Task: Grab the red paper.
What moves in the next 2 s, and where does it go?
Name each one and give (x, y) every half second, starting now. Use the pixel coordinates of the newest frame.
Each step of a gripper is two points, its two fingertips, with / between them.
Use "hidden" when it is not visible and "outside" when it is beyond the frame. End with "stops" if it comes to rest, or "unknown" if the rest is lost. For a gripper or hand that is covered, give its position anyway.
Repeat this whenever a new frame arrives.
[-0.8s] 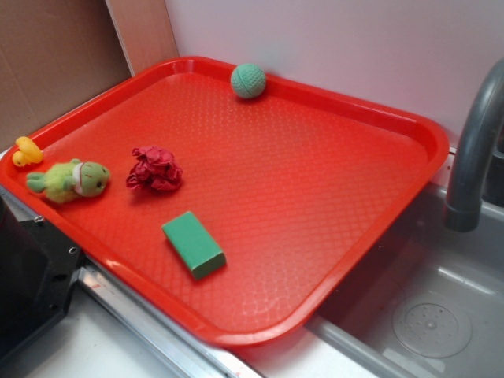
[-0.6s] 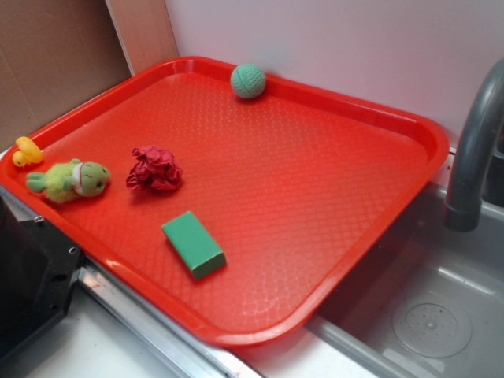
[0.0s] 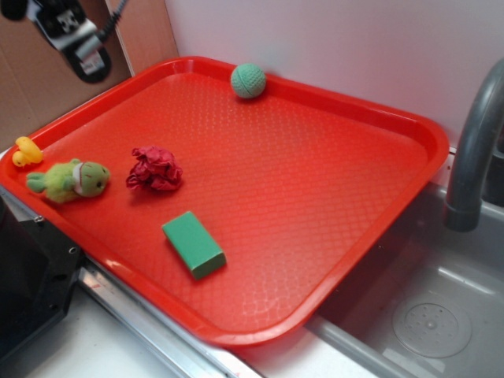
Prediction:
robot's right gripper: (70, 43)/(98, 64) (141, 113)/(167, 140) (142, 155)/(169, 186) (141, 173)/(167, 206) (134, 146)/(153, 162)

